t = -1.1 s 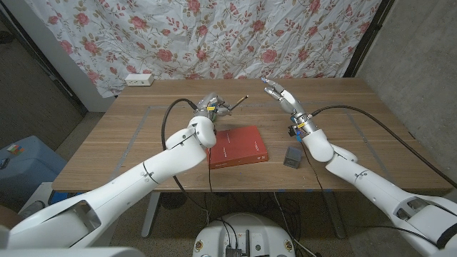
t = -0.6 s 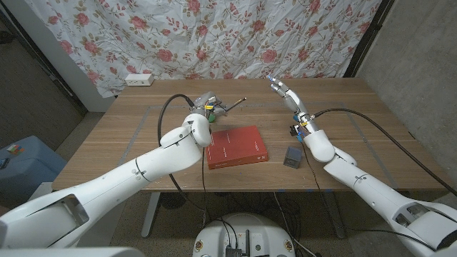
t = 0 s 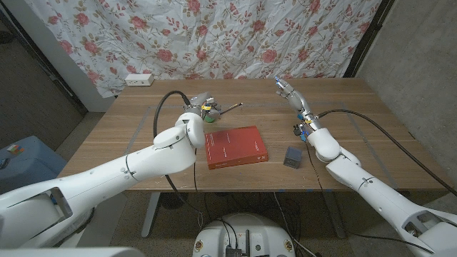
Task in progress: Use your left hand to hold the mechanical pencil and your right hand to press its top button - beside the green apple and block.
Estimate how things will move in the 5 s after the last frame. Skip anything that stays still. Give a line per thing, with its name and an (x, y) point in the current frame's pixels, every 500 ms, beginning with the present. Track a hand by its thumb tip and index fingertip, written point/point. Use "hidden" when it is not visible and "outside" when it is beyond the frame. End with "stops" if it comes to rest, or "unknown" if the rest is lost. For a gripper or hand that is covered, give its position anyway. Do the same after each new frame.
dark mechanical pencil: (227, 111) (221, 115) (215, 118) (209, 124) (204, 129) (203, 133) (205, 135) (206, 136) (207, 136) (209, 135) (210, 139)
left robot hand: (220, 116)/(220, 110) (213, 119)/(213, 113) (206, 122)/(207, 116) (200, 127)/(201, 120) (194, 131)/(196, 125) (193, 134)/(195, 129) (195, 136)/(198, 131) (197, 137)/(200, 132) (199, 136)/(201, 131) (200, 134)/(203, 131) (200, 132)/(205, 127)
right robot hand: (277, 92)/(276, 78) (279, 95)/(281, 80) (281, 98)/(285, 83) (282, 101)/(288, 85) (281, 104)/(289, 87) (281, 106)/(289, 90) (281, 108)/(289, 91) stops

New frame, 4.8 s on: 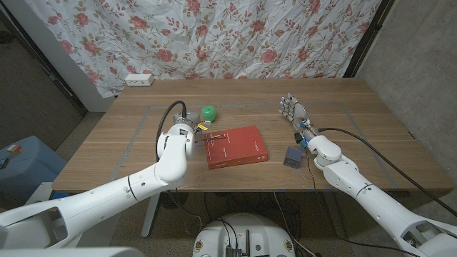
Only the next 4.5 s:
left robot hand: (200, 133)/(205, 128) (201, 132)/(206, 126) (201, 131)/(207, 124) (201, 130)/(206, 121) (201, 128)/(203, 118) (200, 124)/(200, 116) (200, 120)/(197, 115) (199, 114)/(194, 110) (197, 107)/(192, 105) (196, 104)/(191, 102)

